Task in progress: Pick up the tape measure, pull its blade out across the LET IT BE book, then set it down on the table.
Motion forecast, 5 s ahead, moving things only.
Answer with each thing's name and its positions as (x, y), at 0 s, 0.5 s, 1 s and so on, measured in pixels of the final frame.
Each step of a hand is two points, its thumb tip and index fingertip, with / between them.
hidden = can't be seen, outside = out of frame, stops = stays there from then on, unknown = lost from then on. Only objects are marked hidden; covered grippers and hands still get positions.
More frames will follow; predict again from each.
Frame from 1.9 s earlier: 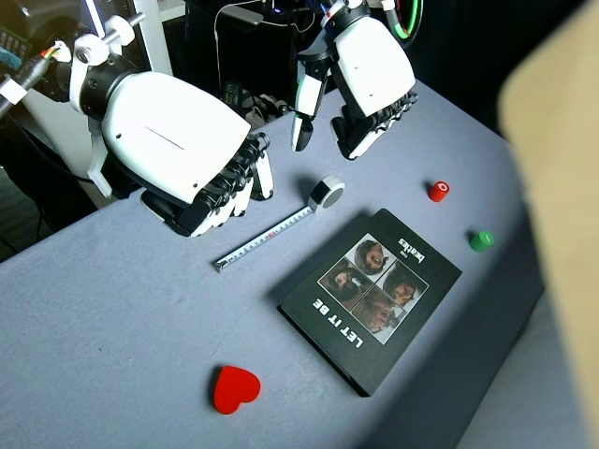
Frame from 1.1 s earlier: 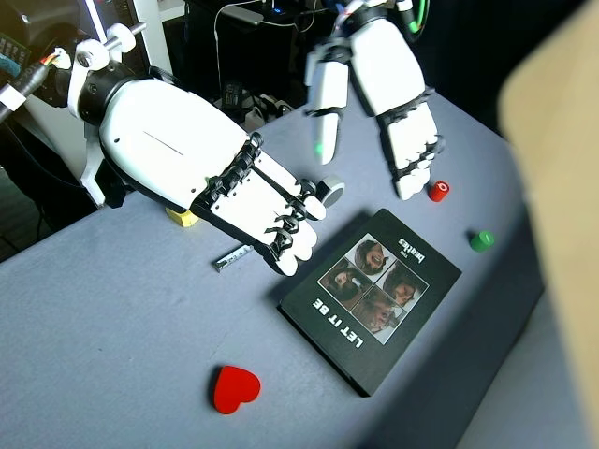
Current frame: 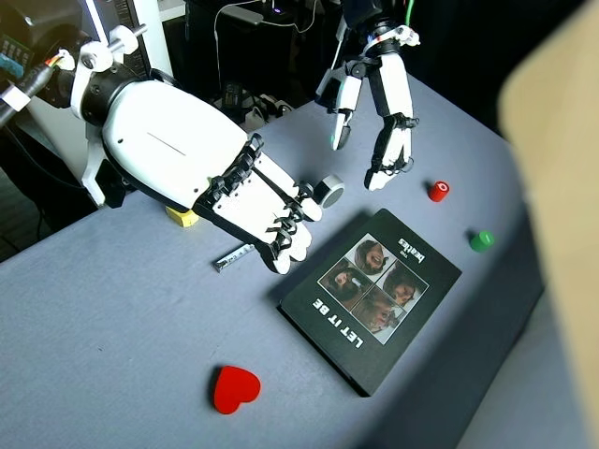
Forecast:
silver tape measure: (326, 194) (326, 194) (326, 194) (325, 193) (325, 193) (324, 192) (322, 188) (321, 184) (367, 177) (415, 172) (428, 172)
left robot hand: (243, 187)/(315, 216) (243, 187)/(313, 216) (243, 187)/(313, 215) (243, 187)/(313, 214) (243, 187)/(313, 214) (243, 187)/(314, 213) (243, 187)/(313, 212) (247, 186)/(316, 210) (293, 178)/(355, 200) (360, 201)/(405, 215) (382, 225)/(425, 236)
right robot hand: (336, 147)/(370, 186) (325, 157)/(356, 196) (320, 165)/(350, 203) (318, 170)/(347, 207) (316, 175)/(343, 210) (312, 180)/(339, 214) (309, 182)/(328, 206) (308, 180)/(324, 202) (351, 169)/(371, 198) (399, 166)/(423, 194) (411, 167)/(433, 196)

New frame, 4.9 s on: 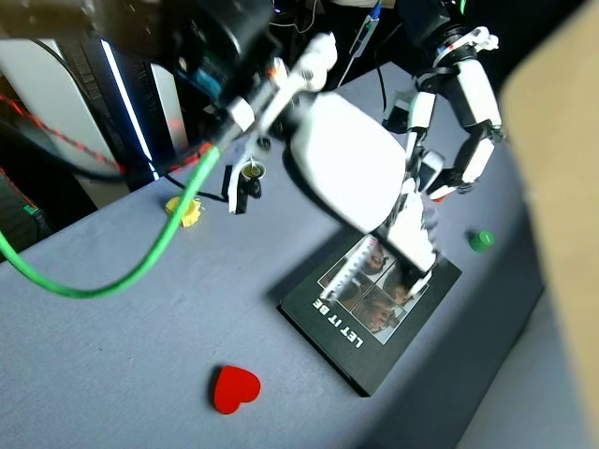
left robot hand: (383, 222)/(424, 233) (380, 237)/(426, 247) (375, 248)/(417, 257) (370, 256)/(404, 263) (368, 258)/(398, 264) (368, 258)/(398, 264) (367, 261)/(394, 267) (365, 263)/(389, 268) (365, 262)/(384, 266) (364, 260)/(376, 265) (362, 260)/(368, 266)

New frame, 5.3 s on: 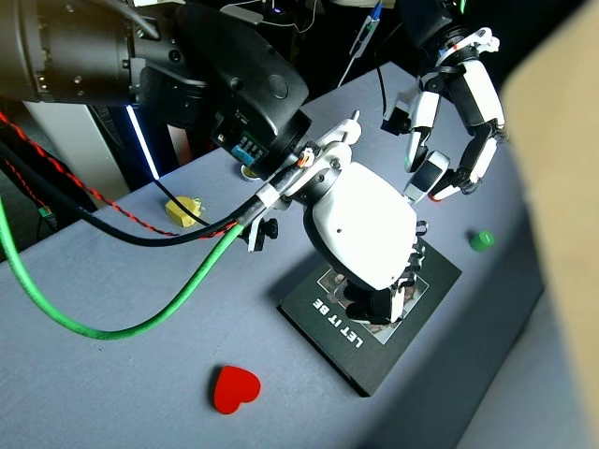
silver tape measure: (427, 175) (427, 175) (427, 175) (427, 175) (428, 175) (428, 175) (429, 175) (431, 176) (425, 177) (434, 186) (443, 195)
left robot hand: (362, 263)/(368, 268) (356, 278)/(362, 284) (347, 298)/(353, 303) (333, 329)/(339, 335) (316, 367)/(323, 373) (316, 369)/(323, 376) (316, 367)/(341, 382) (321, 334)/(415, 379) (334, 239)/(422, 295) (341, 188)/(430, 242) (343, 178)/(435, 225)
right robot hand: (409, 169)/(433, 196) (409, 169)/(433, 196) (409, 169)/(433, 196) (409, 169)/(434, 197) (410, 169)/(435, 197) (410, 169)/(435, 197) (411, 170)/(437, 198) (412, 170)/(438, 198) (409, 170)/(432, 198) (418, 179)/(440, 206) (426, 189)/(448, 215)

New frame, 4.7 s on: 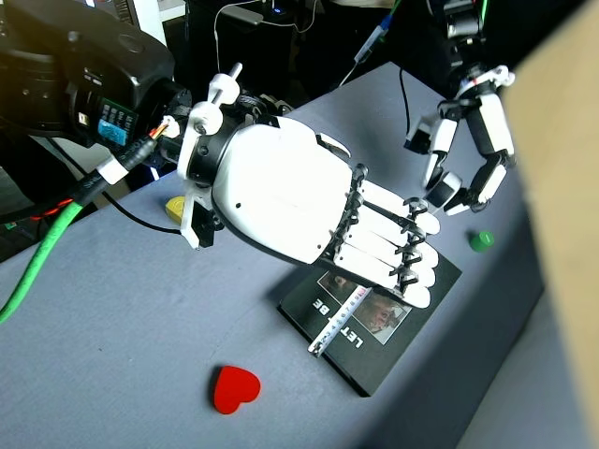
silver tape measure: (443, 191) (444, 198) (440, 198) (434, 198) (429, 197) (429, 193) (406, 183) (378, 172) (381, 180) (386, 196) (387, 199)
left robot hand: (343, 180)/(434, 226) (343, 178)/(436, 224) (343, 178)/(436, 224) (342, 183)/(437, 224) (340, 189)/(437, 224) (334, 198)/(434, 225) (332, 200)/(433, 226) (332, 201)/(432, 226) (332, 201)/(430, 226) (332, 201)/(430, 225) (330, 203)/(412, 237)
right robot hand: (426, 185)/(448, 211) (427, 192)/(448, 218) (423, 192)/(444, 217) (418, 192)/(439, 216) (413, 192)/(434, 215) (414, 186)/(435, 211) (392, 176)/(412, 201) (364, 166)/(384, 189) (366, 175)/(388, 198) (370, 169)/(426, 209) (431, 172)/(512, 209)

